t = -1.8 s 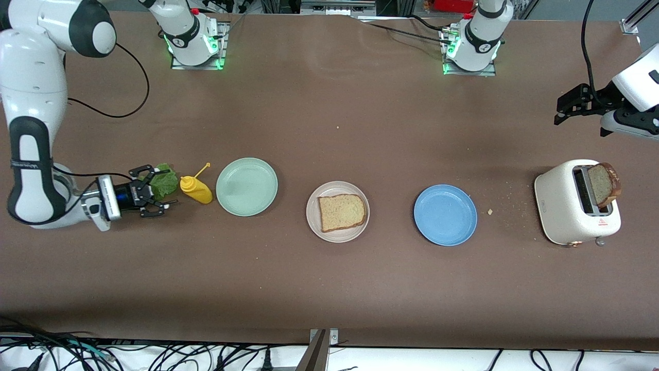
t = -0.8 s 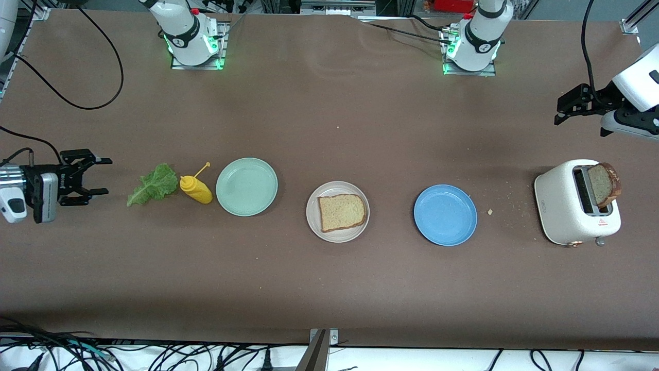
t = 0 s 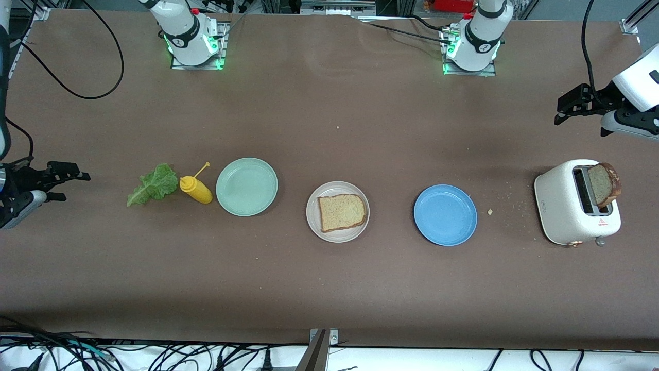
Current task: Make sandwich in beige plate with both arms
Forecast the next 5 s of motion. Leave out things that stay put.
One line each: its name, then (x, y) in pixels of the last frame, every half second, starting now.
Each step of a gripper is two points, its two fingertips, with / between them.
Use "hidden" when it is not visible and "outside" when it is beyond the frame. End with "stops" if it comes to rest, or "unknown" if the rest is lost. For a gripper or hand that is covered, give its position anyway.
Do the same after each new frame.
green lettuce leaf: (154, 184) (154, 184) (154, 184) (154, 184) (154, 184) (157, 183) (158, 182) (143, 183) (150, 178) (166, 171) (187, 166)
robot's right gripper: (65, 196)/(87, 177) (71, 196)/(100, 190) (103, 196)/(130, 201) (123, 188)/(148, 194) (137, 183)/(160, 191) (146, 185)/(164, 191) (155, 189)/(160, 191) (141, 191)/(145, 192) (127, 190)/(132, 191) (136, 178)/(141, 178) (188, 173)/(193, 173)

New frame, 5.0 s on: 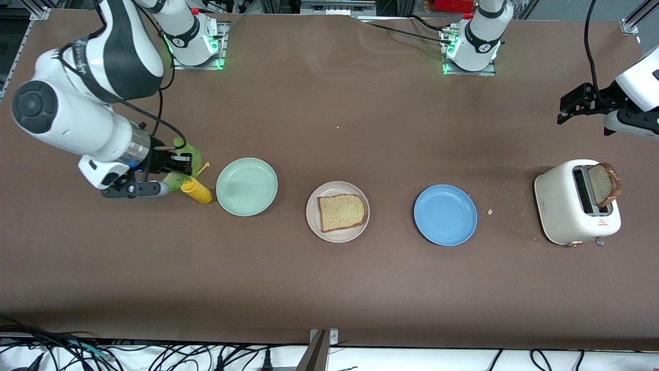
green lettuce leaf: (182, 165) (251, 178) (297, 195) (322, 202) (330, 205) (343, 207) stops
robot's left gripper: (560, 120)/(603, 130) (560, 120)/(603, 131) (555, 121)/(597, 132) (552, 127)/(594, 138) (555, 128)/(597, 139) (554, 128)/(596, 139) (556, 128)/(598, 139) (556, 129)/(598, 139) (562, 134)/(604, 144) (589, 156)/(630, 160) (604, 184)/(644, 185)
robot's right gripper: (184, 173)/(190, 172) (251, 186)/(256, 185) (300, 197)/(305, 196) (325, 204)/(329, 202) (326, 207)/(336, 204) (317, 210)/(340, 202) (314, 213)/(338, 204) (301, 211)/(327, 200) (256, 200)/(283, 191) (195, 191)/(225, 183) (136, 186)/(168, 182)

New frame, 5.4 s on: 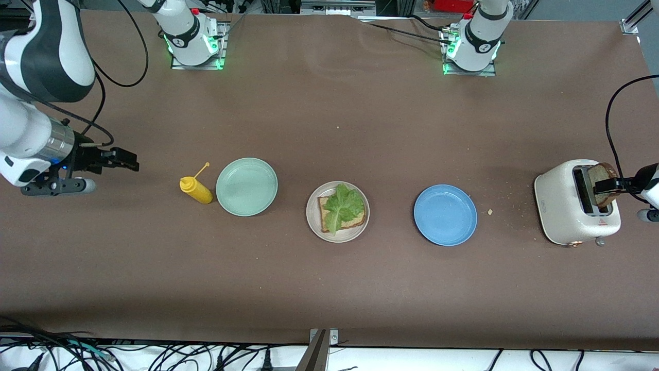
brown-crusted bread slice: (603, 185) (603, 185) (608, 185) (588, 181) (493, 177) (393, 181) (352, 204) (339, 205) stops
robot's left gripper: (596, 190)/(631, 189) (596, 180)/(615, 179) (608, 179)/(611, 179) (611, 169)/(615, 169) (504, 165)/(506, 166) (401, 172)/(403, 173) (360, 196)/(362, 197) (347, 198)/(348, 198) (342, 195)/(348, 199) (357, 203)/(374, 216) (411, 207)/(431, 223)
robot's right gripper: (101, 171)/(135, 168) (103, 152)/(139, 148) (91, 143)/(127, 140) (76, 143)/(113, 141) (65, 139)/(103, 137) (68, 141)/(105, 141) (70, 142)/(107, 140) (63, 145)/(102, 144) (61, 148)/(100, 147) stops

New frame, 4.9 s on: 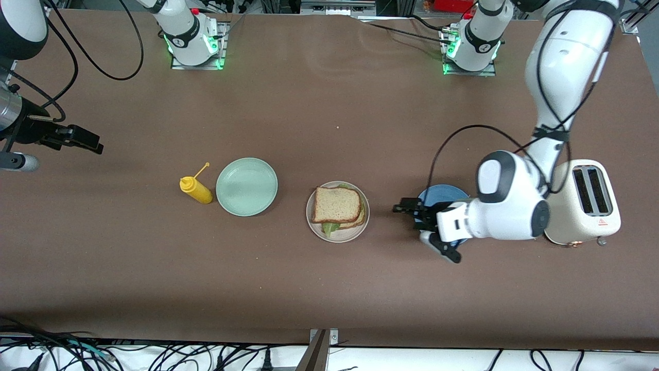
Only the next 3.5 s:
robot's left gripper: (395, 208)/(415, 224) (461, 189)/(488, 206) (505, 157)/(542, 170) (533, 151)/(573, 162) (540, 139)/(579, 147) (544, 118)/(588, 126) (545, 116)/(586, 123) (542, 115)/(584, 123)

